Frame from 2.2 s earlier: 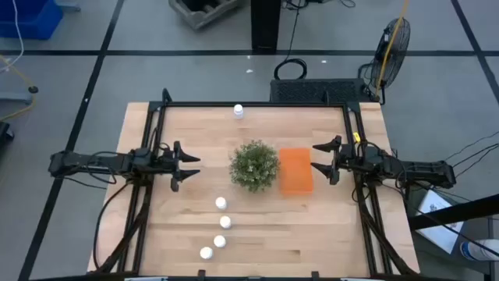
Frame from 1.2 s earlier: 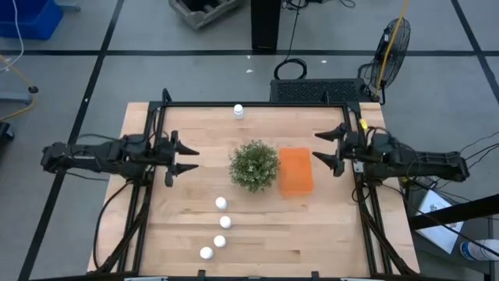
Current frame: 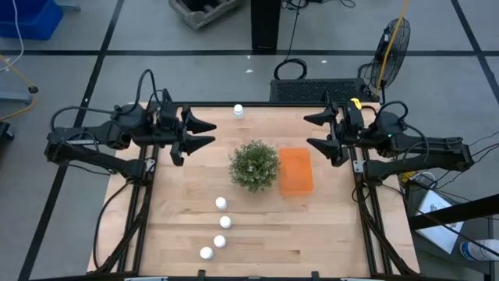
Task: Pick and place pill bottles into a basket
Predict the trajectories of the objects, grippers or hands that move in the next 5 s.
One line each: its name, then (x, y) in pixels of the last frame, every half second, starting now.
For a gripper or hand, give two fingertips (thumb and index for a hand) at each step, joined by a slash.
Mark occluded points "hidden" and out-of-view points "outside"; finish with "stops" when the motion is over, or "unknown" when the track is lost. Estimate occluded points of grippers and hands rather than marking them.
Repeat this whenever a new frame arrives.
operator's hand: outside outside outside (200, 270)/(189, 258) (208, 263)/(198, 252) (213, 260)/(202, 249) (216, 261)/(205, 250) (216, 261)/(206, 251) (217, 261)/(207, 251) (215, 262)/(204, 252) (211, 264)/(200, 253)
robot's left gripper: (217, 129)/(216, 140) (219, 111)/(222, 123) (227, 89)/(232, 101) (222, 86)/(230, 101) (230, 91)/(239, 104) (232, 95)/(241, 107) (233, 99)/(241, 111) (234, 96)/(242, 108) (234, 100)/(242, 112) (233, 100)/(241, 112) (227, 101)/(236, 112)
robot's right gripper: (306, 138)/(303, 118) (302, 149)/(295, 133) (300, 155)/(290, 139) (302, 159)/(291, 142) (302, 158)/(291, 142) (301, 157)/(291, 140) (301, 157)/(291, 140) (301, 157)/(291, 140) (301, 157)/(291, 140) (301, 157)/(291, 140) (302, 163)/(291, 146)

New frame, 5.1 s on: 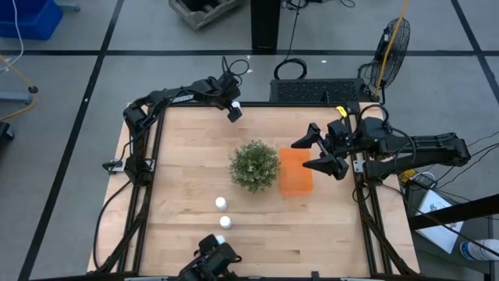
operator's hand: (211, 264)/(200, 253) outside outside outside outside outside outside (204, 277)/(194, 270) (206, 276)/(195, 268) (207, 276)/(197, 267) (210, 272)/(201, 264)
robot's left gripper: (227, 102)/(237, 113) (224, 106)/(234, 117) (226, 105)/(235, 115) (219, 107)/(230, 115) (215, 110)/(227, 118) (221, 113)/(232, 122) (223, 113)/(234, 123) (226, 109)/(237, 118) (226, 108)/(237, 117) stops

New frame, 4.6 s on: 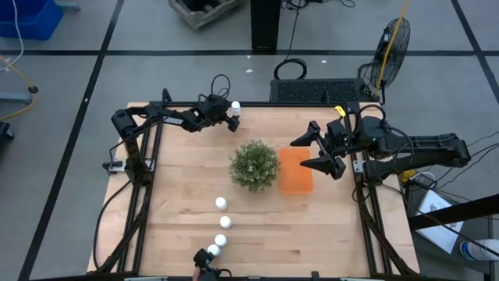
white pill bottle: (235, 108) (235, 108) (235, 108) (235, 108) (236, 108) (236, 109) (237, 114) (237, 124) (236, 142) (229, 157) (224, 156)
white pill bottle: (214, 250) (221, 246) (222, 246) (223, 245) (224, 245) stops
operator's hand: (207, 276)/(197, 267) (211, 272)/(202, 263) (211, 271)/(202, 262) (213, 270)/(204, 261) (213, 270)/(205, 261) (215, 269)/(207, 261) outside outside outside outside outside
robot's left gripper: (228, 107)/(239, 116) (230, 110)/(241, 119) (230, 109)/(241, 118) (232, 108)/(243, 117) (231, 107)/(243, 116) (236, 107)/(243, 112) (239, 110)/(244, 115) (236, 119)/(239, 127) (237, 141)/(239, 151) (230, 158)/(231, 168) (224, 149)/(226, 159)
robot's right gripper: (300, 162)/(290, 144) (300, 162)/(290, 145) (300, 164)/(290, 146) (300, 164)/(290, 146) (300, 164)/(290, 146) (300, 164)/(290, 146) (299, 162)/(290, 145) (296, 160)/(288, 145) (272, 162)/(261, 145) (246, 163)/(236, 147) (241, 138)/(239, 121)

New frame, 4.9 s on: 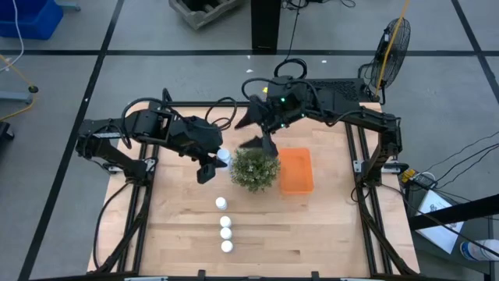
white pill bottle: (225, 159) (224, 145) (226, 141) (230, 137) (229, 139) (230, 142) (231, 144) (230, 144) (230, 144) (231, 144) (249, 140)
robot's left gripper: (224, 154)/(226, 164) (223, 140)/(226, 150) (226, 138)/(228, 147) (231, 133)/(233, 142) (230, 135)/(232, 145) (232, 139)/(233, 150) (232, 140)/(233, 151) (230, 140)/(232, 150) (230, 140)/(232, 150) (232, 140)/(234, 150) (224, 128)/(227, 146)
robot's right gripper: (240, 145)/(236, 128) (243, 132)/(241, 113) (235, 142)/(234, 124) (232, 146)/(230, 128) (230, 147)/(228, 128) (230, 150)/(229, 132) (230, 149)/(228, 132) (230, 150)/(229, 132) (230, 149)/(229, 133) (230, 144)/(229, 135) (248, 141)/(248, 132)

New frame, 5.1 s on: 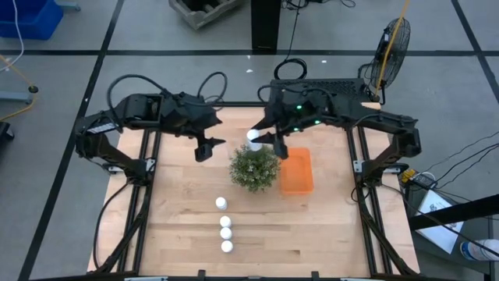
white pill bottle: (253, 140) (280, 140) (293, 151) (300, 158) (301, 157) (301, 157) (301, 158) stops
robot's left gripper: (221, 123)/(225, 141) (220, 120)/(224, 137) (223, 118)/(228, 134) (225, 116)/(230, 133) (225, 117)/(230, 132) (226, 120)/(230, 134) (226, 121)/(230, 136) (217, 130)/(221, 145) (211, 177)/(210, 193) (218, 189)/(217, 205) (216, 187)/(217, 206)
robot's right gripper: (254, 140)/(254, 131) (278, 141)/(279, 132) (296, 154)/(297, 148) (301, 157)/(303, 151) (303, 156)/(306, 151) (301, 156)/(304, 150) (297, 161)/(300, 151) (294, 160)/(293, 149) (304, 156)/(303, 142) (304, 161)/(301, 148) (304, 162)/(302, 149)

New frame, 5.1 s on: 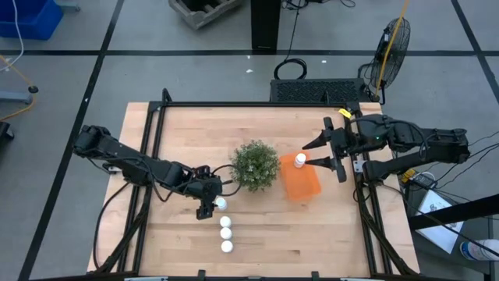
white pill bottle: (221, 204) (221, 204) (221, 204) (221, 204) (221, 204) (221, 204) (221, 204) (221, 204) (221, 204) (220, 191) (218, 178)
robot's left gripper: (215, 187)/(217, 205) (205, 197)/(209, 214) (198, 181)/(208, 196) (191, 183)/(199, 199) (202, 186)/(209, 202) (204, 191)/(209, 208) (209, 192)/(213, 209) (217, 196)/(219, 213) (223, 195)/(225, 213) (227, 200)/(227, 209) (219, 172)/(221, 182)
robot's right gripper: (304, 162)/(302, 149) (305, 163)/(303, 151) (305, 163)/(303, 151) (303, 151)/(303, 140) (301, 141)/(303, 130) (301, 144)/(302, 133) (302, 146)/(302, 134) (302, 147)/(302, 136) (302, 147)/(302, 136) (302, 147)/(302, 136) (292, 166)/(289, 155)

